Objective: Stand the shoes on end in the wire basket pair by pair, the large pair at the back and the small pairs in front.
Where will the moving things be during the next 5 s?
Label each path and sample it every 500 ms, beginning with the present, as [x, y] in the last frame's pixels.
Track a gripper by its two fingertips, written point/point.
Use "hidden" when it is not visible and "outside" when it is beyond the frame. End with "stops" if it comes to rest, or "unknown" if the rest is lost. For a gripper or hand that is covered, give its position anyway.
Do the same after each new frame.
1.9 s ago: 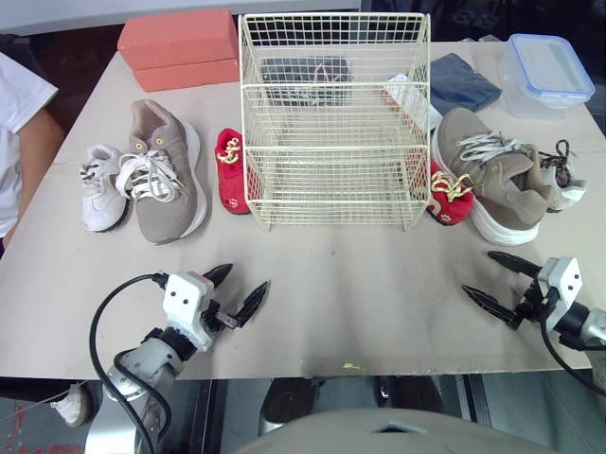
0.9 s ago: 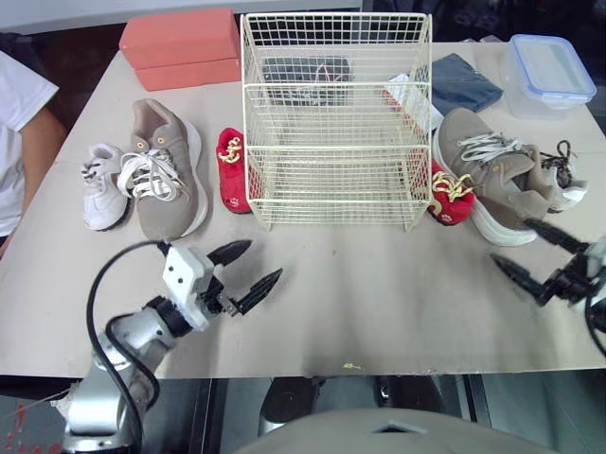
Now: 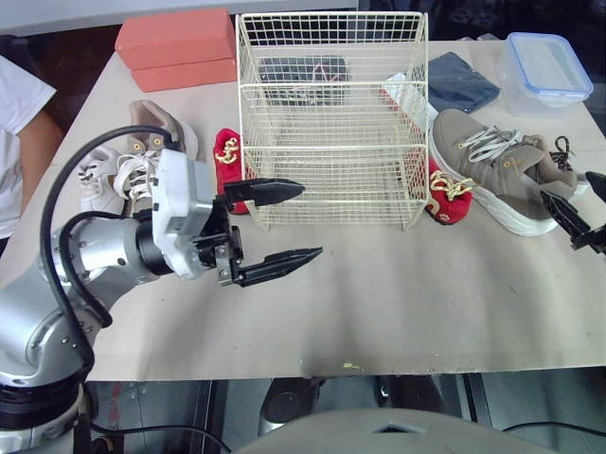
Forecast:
large beige sneaker: [504, 172] [502, 171] [493, 165] [545, 72] [415, 61] [350, 191] [326, 215] [327, 221] [334, 132] [344, 91] [357, 99]
large beige sneaker: [165, 172] [165, 172] [165, 172] [153, 174] stops
small red shoe: [236, 172] [236, 172] [236, 172] [226, 172] [223, 172] [219, 170] stops
small white sneaker: [547, 173] [547, 173] [547, 173] [537, 166] [535, 165] [530, 162] stops
left gripper: [305, 188]/[323, 249] [316, 193]/[330, 257] [317, 192]/[331, 256] [307, 172]/[320, 235] [261, 120]/[273, 191] [247, 127]/[249, 201] [283, 172]/[280, 230] [284, 187]/[290, 219] [282, 116]/[295, 131] [290, 87]/[311, 100] [304, 101]/[333, 118]
right gripper: [541, 191]/[585, 174] [524, 204]/[562, 186] [537, 189]/[558, 183] outside [513, 82]/[530, 61] [474, 178]/[467, 155] [434, 200]/[421, 180] [431, 198]/[421, 149] [462, 148]/[473, 93] [452, 109]/[472, 67] [410, 84]/[429, 64]

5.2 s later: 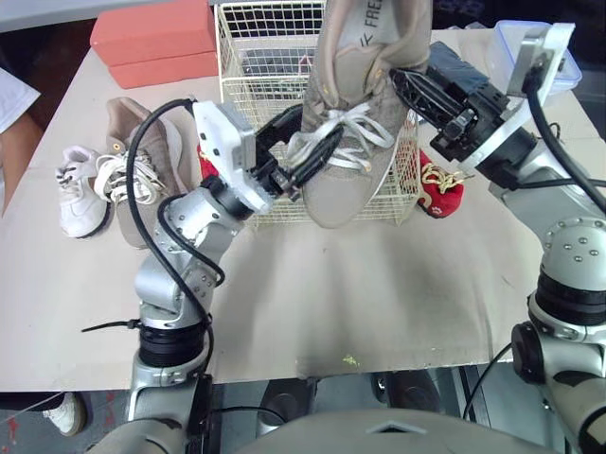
large beige sneaker: [363, 102] [369, 73] [372, 34] [368, 49] [367, 64] stops
large beige sneaker: [150, 175] [150, 175] [150, 175] [150, 175] [150, 175] [150, 175] [150, 175] [150, 175] [151, 172] [148, 168] [86, 112]
left gripper: [311, 107]/[344, 126] [274, 94]/[313, 143] [233, 80]/[273, 124] [212, 77]/[252, 119] [206, 83]/[247, 126] [154, 95]/[199, 125] [110, 119]/[151, 132] [105, 156]/[127, 153] [123, 161]/[134, 160] [118, 159]/[127, 157] [40, 106]/[44, 102]
right gripper: [390, 72]/[409, 62] [402, 45]/[420, 39] [413, 11]/[428, 10] [398, 20]/[412, 10] [389, 52]/[418, 31] [398, 88]/[426, 45] [395, 124]/[416, 60] [377, 159]/[391, 82] [368, 161]/[382, 79] [367, 157]/[382, 77] [366, 138]/[384, 62]

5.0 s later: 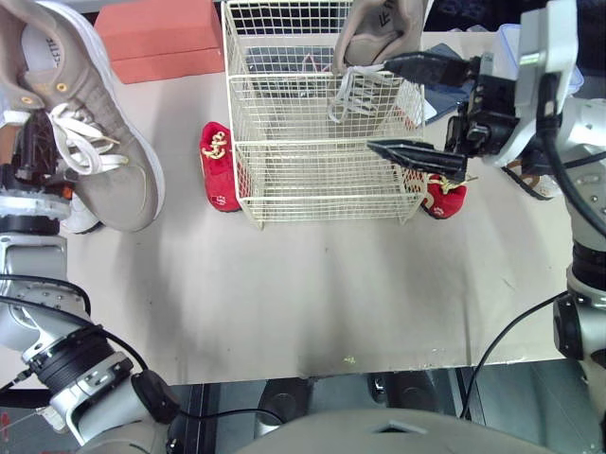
large beige sneaker: [80, 115] [166, 64] [275, 74] [301, 78] [322, 78] [338, 81] [322, 81] [305, 77] [281, 57] [248, 16] [252, 27]
left gripper: [38, 113]/[42, 110] [66, 0]/[76, 0] [210, 0]/[225, 0] [236, 0]/[256, 0] [265, 2]/[291, 6] [278, 10]/[315, 32] [260, 14]/[291, 30] [237, 15]/[262, 24] [193, 2]/[213, 4] outside outside
right gripper: [366, 144]/[383, 64] [357, 62]/[386, 24] [313, 9]/[339, 0] [330, 37]/[354, 21] [340, 45]/[366, 32] [362, 47]/[387, 38] [346, 47]/[371, 32] [334, 49]/[360, 23] [340, 59]/[371, 9] [381, 67]/[423, 5] [387, 71]/[433, 2]

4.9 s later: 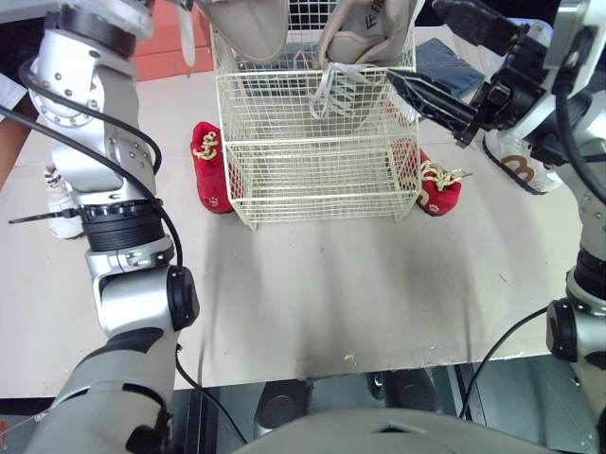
large beige sneaker: [246, 21] [275, 53] [272, 58] [282, 62] stops
small red shoe: [434, 183] [434, 183] [434, 183] [434, 183] [434, 183] [433, 181] [465, 129] [483, 87] [374, 194] [350, 194] [362, 166]
left gripper: outside [220, 0]/[232, 0] [222, 13]/[250, 24] [222, 42]/[273, 66] [280, 126]/[305, 176] [306, 160]/[321, 221] [311, 163]/[322, 224] [312, 166]/[318, 229] [313, 160]/[311, 232] [333, 153]/[341, 202] [337, 151]/[348, 169]
right gripper: [386, 73]/[432, 3] [392, 61]/[437, 0] [404, 69]/[454, 5] [409, 87]/[457, 30] [431, 170]/[470, 140] [442, 201]/[463, 188] [486, 162]/[501, 153] [524, 131]/[538, 119] [437, 204]/[433, 187] [406, 192]/[399, 177] [408, 186]/[406, 145]

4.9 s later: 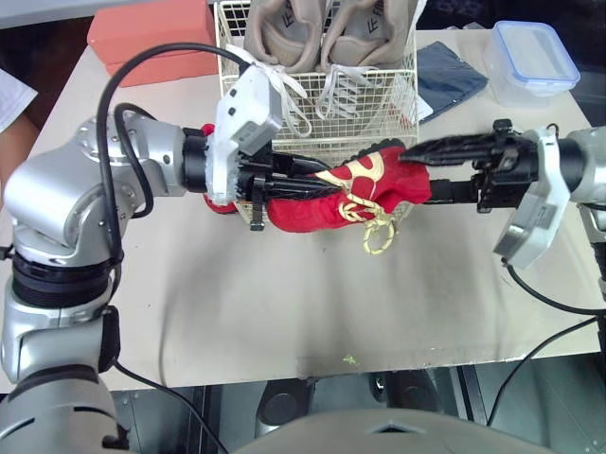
small red shoe: [352, 188] [402, 76] [396, 93] [409, 66] [398, 89] [382, 121] stops
small red shoe: [218, 169] [218, 169] [218, 169] [218, 169] [218, 169] [218, 169] [218, 169] [218, 169] [208, 158] [212, 80] [273, 49]
left gripper: [333, 170]/[342, 188] [354, 72]/[373, 91] [350, 92]/[367, 109] [298, 86]/[325, 134] [281, 83]/[312, 143] [285, 96]/[315, 153] [167, 87]/[208, 114] [190, 162]/[223, 163] [189, 156]/[203, 159] [169, 62]/[183, 63] [223, 14]/[240, 25]
right gripper: [409, 193]/[399, 157] [404, 156]/[437, 95] [417, 94]/[437, 85] [432, 69]/[452, 54] [414, 91]/[432, 73] [383, 123]/[419, 96] [409, 128]/[440, 78] [390, 153]/[413, 79] [388, 164]/[410, 86] [371, 125]/[398, 61] [348, 72]/[377, 35]

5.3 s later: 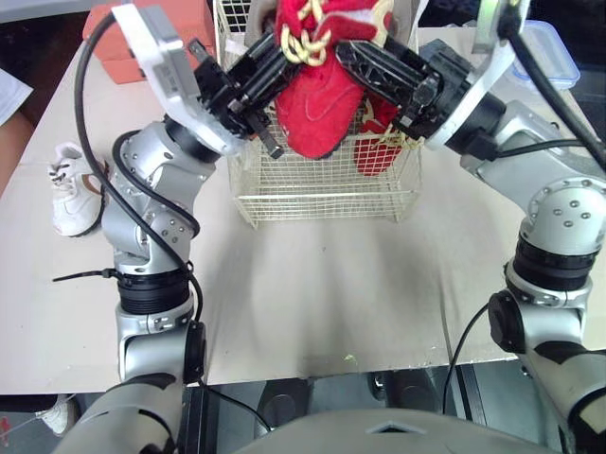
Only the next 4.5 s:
small red shoe: [328, 68] [349, 111] [349, 112] [308, 79] [279, 79] [275, 115] [280, 119] [279, 121] [272, 123] [269, 124]
left gripper: [289, 28]/[305, 49] [291, 70]/[298, 106] [311, 81]/[324, 100] [268, 48]/[282, 55] [241, 55]/[255, 59] [246, 108]/[259, 112] [220, 112]/[260, 127] [268, 119]/[304, 163] [322, 133]/[342, 197] [326, 145]/[344, 207]
right gripper: [335, 47]/[365, 28] [352, 125]/[377, 98] [352, 124]/[377, 98] [374, 132]/[400, 84] [394, 136]/[423, 75] [403, 135]/[437, 76] [451, 128]/[491, 82] [510, 153]/[555, 128] [538, 181]/[577, 171] [538, 181]/[562, 177]

